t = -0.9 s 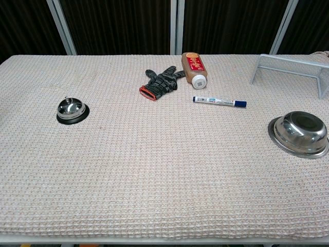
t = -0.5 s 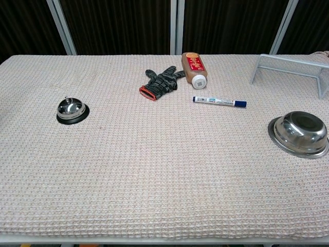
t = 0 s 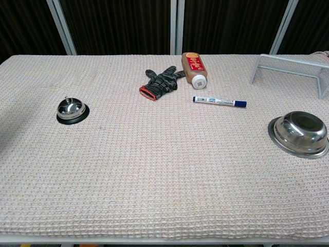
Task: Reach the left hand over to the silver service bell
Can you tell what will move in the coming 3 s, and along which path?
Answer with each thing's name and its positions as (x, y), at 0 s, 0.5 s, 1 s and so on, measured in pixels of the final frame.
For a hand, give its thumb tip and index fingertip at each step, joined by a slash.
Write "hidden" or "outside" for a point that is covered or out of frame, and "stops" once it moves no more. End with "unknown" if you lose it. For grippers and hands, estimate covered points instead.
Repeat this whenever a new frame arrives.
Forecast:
left robot hand: outside (63, 109)/(60, 69) (84, 122)/(82, 87) (85, 128)/(83, 96) (89, 133)/(88, 100) (87, 122)/(87, 88) (86, 115)/(86, 81)

